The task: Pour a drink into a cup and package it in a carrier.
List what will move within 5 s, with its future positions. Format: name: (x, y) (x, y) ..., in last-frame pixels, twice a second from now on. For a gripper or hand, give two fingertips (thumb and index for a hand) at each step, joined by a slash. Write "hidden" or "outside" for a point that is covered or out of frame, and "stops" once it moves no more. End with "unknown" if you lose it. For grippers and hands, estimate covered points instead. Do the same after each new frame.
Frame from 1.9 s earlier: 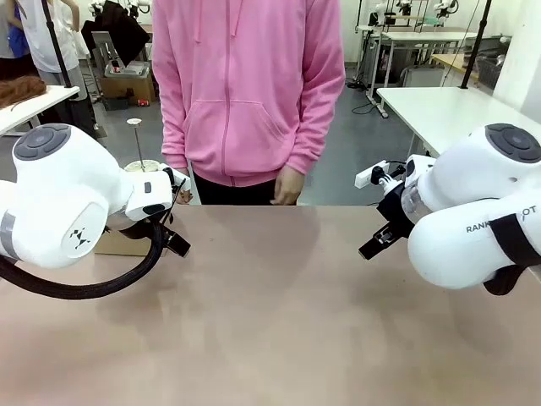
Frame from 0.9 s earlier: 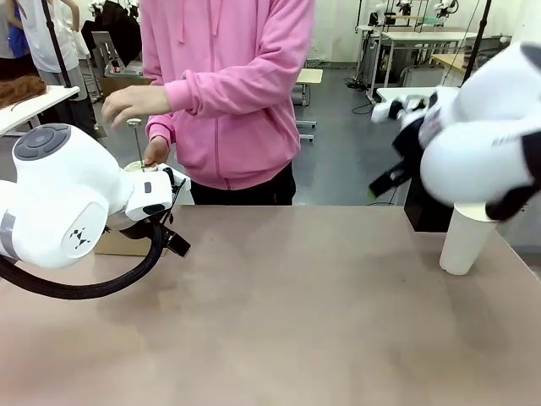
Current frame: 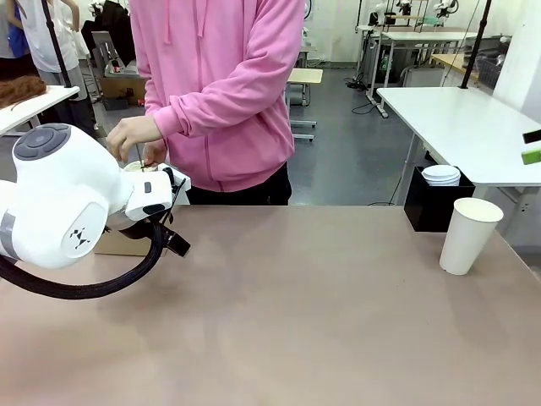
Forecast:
glass French press: (148, 193) (148, 193) (148, 193) (148, 193) (148, 193) (148, 193) (148, 193) (157, 186) (180, 167) (199, 115) (197, 103)
white paper cup: (469, 236) (469, 236) (469, 236) (469, 236) (469, 236) (467, 235) (465, 234) (463, 234) (462, 234) (462, 234) (449, 215)
hand on the left: (145, 162)/(151, 170) (145, 162)/(151, 170) (145, 162)/(151, 170) (145, 162)/(151, 170) (145, 163)/(151, 172) outside outside outside (172, 146)/(178, 158) (189, 85)/(190, 100) (184, 73)/(185, 89)
hand on the right: (124, 157)/(112, 158) (125, 164)/(114, 163) (125, 166)/(114, 165) (125, 167)/(114, 165) (129, 170)/(118, 168) (130, 171)/(117, 168) (130, 171)/(116, 168) (140, 163)/(127, 160) (166, 143)/(154, 140) (188, 81)/(175, 76) (191, 64)/(174, 61)
robot's right gripper: (524, 141)/(522, 158) (516, 155)/(511, 170) (531, 168)/(532, 180) (530, 198)/(537, 216) (507, 211)/(514, 231) (488, 219)/(495, 238) (472, 221)/(479, 240) (460, 220)/(466, 239) (449, 224)/(455, 243) (444, 227)/(450, 242) (444, 224)/(449, 239)

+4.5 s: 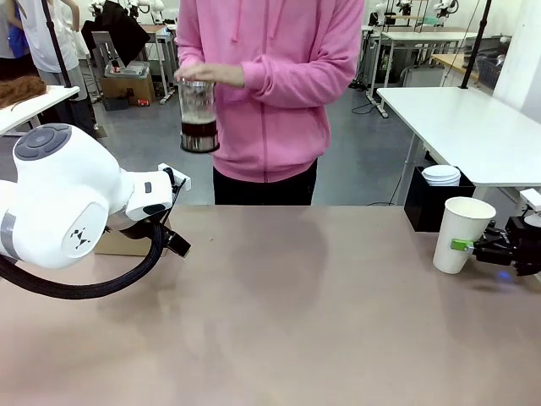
glass French press: (199, 115) (197, 103) (197, 101) (208, 111) (236, 119) (264, 127) (278, 135) (290, 142) (292, 140) (293, 138) (294, 136)
white paper cup: (462, 234) (449, 215) (411, 188) (347, 176) (330, 178) (325, 180) stops
hand on the left: (189, 85)/(190, 100) (184, 73)/(185, 89) (181, 69)/(183, 86) (194, 80)/(196, 99) (224, 88)/(222, 105) (254, 95)/(249, 110) (273, 102)/(268, 117) (290, 108)/(285, 121) (298, 107)/(294, 119) (303, 104)/(299, 117) (309, 100)/(305, 114)
hand on the right: (188, 81)/(175, 76) (191, 64)/(174, 61) (195, 58)/(173, 55) (216, 71)/(195, 63) (253, 79)/(232, 72) (289, 88)/(269, 81) (295, 96)/(297, 100) (301, 103)/(320, 115) (302, 105)/(321, 115) (303, 105)/(325, 117) (307, 105)/(329, 119)
robot's right gripper: (444, 227)/(450, 242) (444, 224)/(449, 239) (404, 180)/(401, 193) (333, 170)/(325, 179) (319, 173)/(311, 181) stops

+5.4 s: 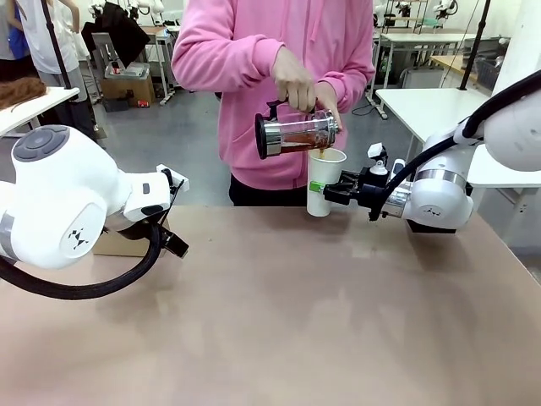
glass French press: (297, 133) (297, 133) (290, 142) (259, 149) (194, 171) (153, 189) (143, 193) stops
hand on the left: (315, 96)/(310, 111) (315, 96)/(310, 111) (290, 106)/(285, 122) (250, 117)/(245, 133) (193, 140)/(194, 153) (162, 155)/(166, 166) (167, 166)/(167, 177) (202, 189)/(194, 200) (237, 200)/(231, 211) (266, 187)/(269, 198) (298, 170)/(299, 207)
hand on the right: (311, 105)/(333, 123) (311, 105)/(333, 123) (290, 105)/(309, 112) (261, 109)/(257, 111) (201, 135)/(183, 134) (159, 155)/(140, 153) (185, 162)/(174, 165) (274, 164)/(277, 175) (348, 162)/(354, 173) (406, 157)/(414, 168) (410, 107)/(437, 123)

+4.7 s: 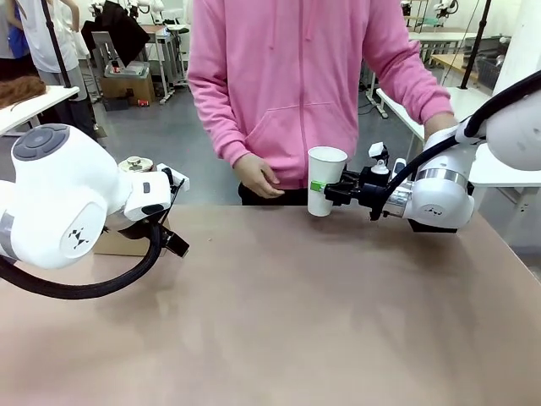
glass French press: (143, 193) (143, 193) (143, 193) (143, 193) (143, 193) (143, 193) (143, 193) (145, 190) (172, 164) (224, 155) hidden
white paper cup: (324, 181) (324, 181) (324, 181) (324, 183) (324, 183) (324, 183) (326, 180) (344, 145) (364, 104) (366, 98) (365, 99)
white plastic lid: hidden (405, 109) (340, 146) (328, 156) (328, 156) (328, 156) (331, 153) (350, 114) (369, 64) (370, 56) (369, 57)
hand on the left: (278, 182)/(284, 193) (305, 166)/(306, 212) (305, 164)/(316, 210) (299, 165)/(310, 207) (255, 178)/(263, 205) (212, 190)/(217, 204) (163, 173)/(168, 182) (148, 155)/(155, 166) (171, 128)/(175, 143) (213, 121)/(215, 140) (274, 107)/(275, 125)
hand on the right: (429, 155)/(438, 166) (389, 98)/(419, 116) (316, 135)/(335, 152) (308, 150)/(315, 164) outside outside (333, 178)/(338, 190) (332, 196)/(339, 202) (335, 199)/(335, 203) (329, 179)/(333, 178) (325, 163)/(329, 163)
robot's right gripper: (319, 175)/(311, 183) (319, 175)/(311, 183) (319, 175)/(311, 183) (319, 177)/(311, 185) (319, 177)/(311, 185) (319, 177)/(311, 185) (319, 177)/(311, 185) (337, 140)/(329, 148) (359, 93)/(351, 102) stops

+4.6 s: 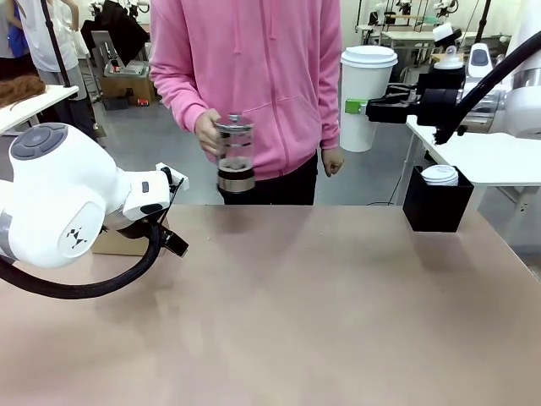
glass French press: (235, 155) hidden hidden (416, 79) hidden hidden hidden hidden hidden hidden hidden
hand on the left: (222, 121)/(224, 141) (287, 104)/(288, 121) (351, 87)/(352, 100) (400, 72)/(403, 79) outside (439, 62)/(442, 70) (445, 55)/(451, 62) outside outside outside outside
hand on the right: (328, 174)/(333, 173) (324, 160)/(328, 161) (320, 146)/(324, 149) outside outside outside outside outside outside outside outside
robot's left gripper: (185, 255)/(157, 236) (185, 255)/(157, 236) (185, 254)/(157, 235) (175, 223)/(143, 206) (151, 159)/(110, 146) (133, 158)/(90, 154) (131, 168)/(89, 166) (132, 170)/(90, 168) (120, 176)/(113, 176) (121, 178)/(108, 177) (113, 179)/(112, 179)

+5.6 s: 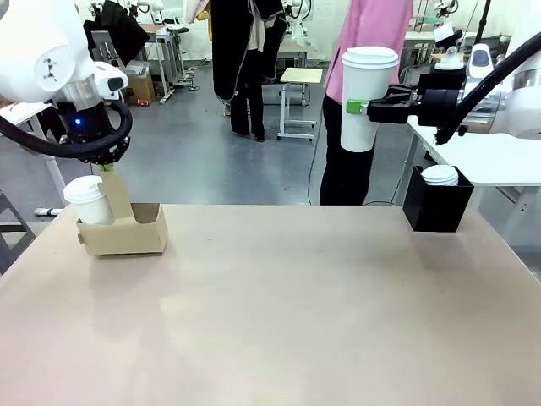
white paper cup: (365, 99) (365, 99) (365, 99) (365, 99) (365, 99) (365, 99) (365, 99) (359, 105) (333, 135) (325, 157) (317, 179)
white plastic lid: (369, 57) (369, 57) (369, 57) (369, 57) (369, 57) (369, 57) (369, 57) (363, 63) (337, 95) (330, 118) (323, 141)
brown cardboard cup carrier: (122, 219) (138, 202) (207, 228) (245, 263) (258, 273) (264, 277) (269, 281) stops
white lidded paper cup: (93, 210) (107, 189) (176, 216) (216, 251) (229, 262) (236, 267) (242, 271) stops
hand on the left: outside (333, 131)/(328, 134) (294, 135)/(289, 140) outside outside outside (238, 153)/(235, 159) (222, 161)/(219, 168) (219, 160)/(215, 170) (215, 176)/(210, 186) (211, 192)/(205, 202)
hand on the right: outside (378, 125)/(380, 129) outside (332, 132)/(335, 136) (332, 140)/(334, 144) (331, 150)/(333, 154) (326, 158)/(327, 163) (308, 163)/(309, 169) (317, 171)/(320, 178) outside outside
robot's left gripper: (112, 175)/(111, 175) (128, 149)/(127, 149) (197, 169)/(196, 169) (244, 210)/(242, 210) (266, 227)/(265, 227) (272, 233)/(270, 233) (279, 231)/(265, 231) (293, 222)/(254, 223) (278, 191)/(233, 191) (217, 177)/(177, 174) (215, 182)/(176, 177)
robot's right gripper: (356, 95)/(348, 104) (356, 95)/(348, 104) (356, 95)/(348, 104) (356, 95)/(348, 104) (356, 95)/(348, 104) (356, 95)/(348, 104) (356, 95)/(348, 104) (352, 99)/(345, 108) (318, 136)/(322, 148) (312, 169)/(326, 186) (311, 169)/(326, 187)

